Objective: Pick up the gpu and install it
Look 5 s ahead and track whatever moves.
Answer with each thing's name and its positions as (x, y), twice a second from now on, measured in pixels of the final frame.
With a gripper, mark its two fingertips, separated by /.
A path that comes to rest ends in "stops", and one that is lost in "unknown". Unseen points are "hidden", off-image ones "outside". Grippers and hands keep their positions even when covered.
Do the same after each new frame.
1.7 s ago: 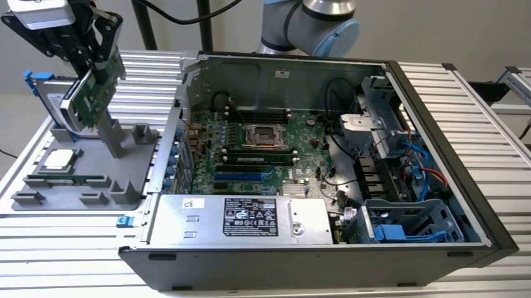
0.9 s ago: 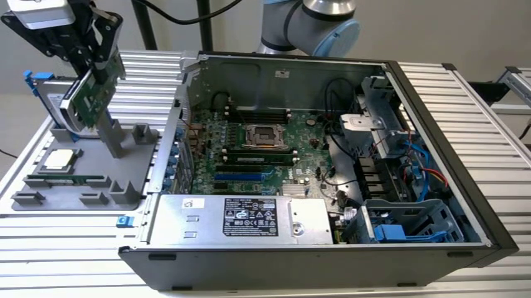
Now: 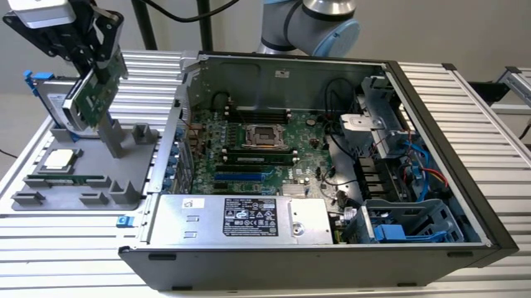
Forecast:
green graphics card: (95, 89) (94, 88) (94, 86) (93, 85) (92, 84) (91, 83) (90, 81) (90, 79) (89, 77) (88, 75) (86, 72)
gripper: (96, 80)/(96, 80) (96, 79)/(96, 79) (95, 77)/(95, 77) (95, 77)/(95, 77) (94, 75)/(94, 75) (93, 73)/(93, 73) (92, 71)/(92, 71) (91, 69)/(91, 69) (90, 67)/(90, 67) (89, 64)/(89, 64) (88, 62)/(88, 62)

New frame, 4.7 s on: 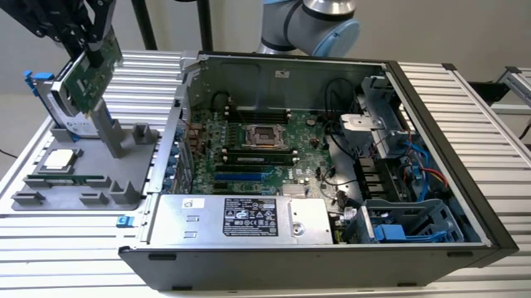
green graphics card: (87, 74) (86, 72) (85, 70) (84, 68) (83, 66) (82, 65) (81, 64) (83, 64) (85, 64) (86, 64) (91, 64)
gripper: (89, 64)/(89, 64) (88, 62)/(88, 62) (87, 60)/(87, 60) (86, 57)/(86, 57) (85, 55)/(85, 55) (85, 54)/(85, 54) (84, 53)/(84, 53) (85, 53)/(85, 53) (87, 54)/(87, 54) (90, 54)/(90, 54) (95, 54)/(95, 54)

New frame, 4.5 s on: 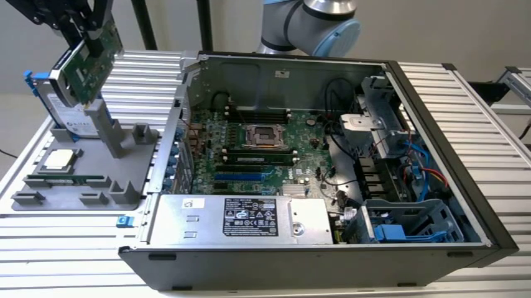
green graphics card: (86, 64) (91, 64) (97, 64) (102, 64) (107, 65) (108, 65) (111, 65) (115, 65) (118, 65) stops
gripper: (90, 54)/(90, 54) (95, 54)/(95, 54) (102, 54)/(102, 54) (106, 54)/(106, 54) (111, 54)/(111, 54) (111, 54)/(111, 54) (115, 54)/(115, 54) (118, 54)/(118, 54) stops

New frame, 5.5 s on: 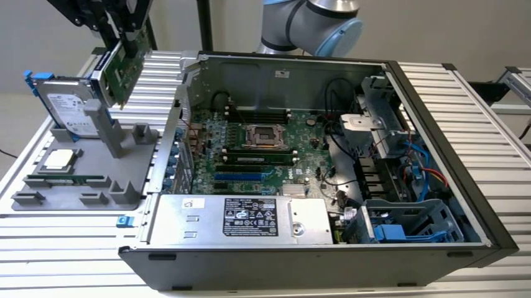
green graphics card: (121, 65) (125, 65) (127, 65) (130, 66) (133, 66) (135, 66) (138, 66) (142, 66) (146, 66) (150, 67) (153, 67)
gripper: (124, 55)/(124, 55) (127, 55)/(127, 55) (130, 55)/(130, 55) (133, 55)/(133, 55) (137, 55)/(137, 55) (139, 55)/(139, 55) (142, 55)/(142, 55) (146, 55)/(146, 55) (149, 55)/(149, 55) (153, 55)/(153, 55) (157, 56)/(157, 56)

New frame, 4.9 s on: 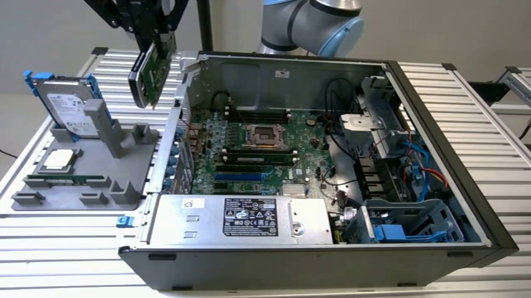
green graphics card: (153, 67) (156, 67) (160, 67) (164, 68) (169, 68) (173, 68) (177, 68) (181, 68) (185, 69) (189, 69) (193, 69)
gripper: (156, 56)/(156, 56) (160, 56)/(160, 56) (164, 57)/(164, 57) (168, 57)/(168, 57) (173, 58)/(173, 58) (177, 58)/(177, 58) (181, 58)/(181, 58) (185, 58)/(185, 58) (190, 58)/(190, 58) (194, 58)/(194, 58) (198, 58)/(198, 58)

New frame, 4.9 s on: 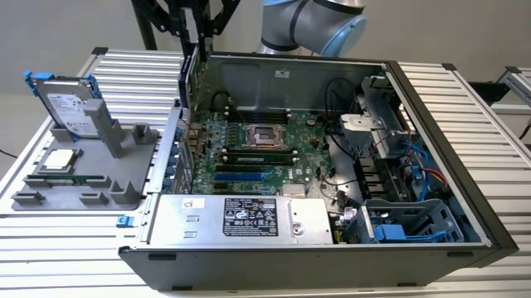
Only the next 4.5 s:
green graphics card: (192, 69) (196, 69) (200, 69) (204, 69) (208, 69) (212, 70) (216, 70) (220, 70) (224, 70) (229, 70)
gripper: (197, 58)/(197, 58) (201, 58)/(201, 58) (205, 58)/(205, 58) (209, 58)/(209, 58) (213, 58)/(213, 58) (216, 58)/(216, 58) (220, 58)/(220, 58) (224, 58)/(224, 58) (229, 58)/(229, 58) (234, 58)/(234, 58)

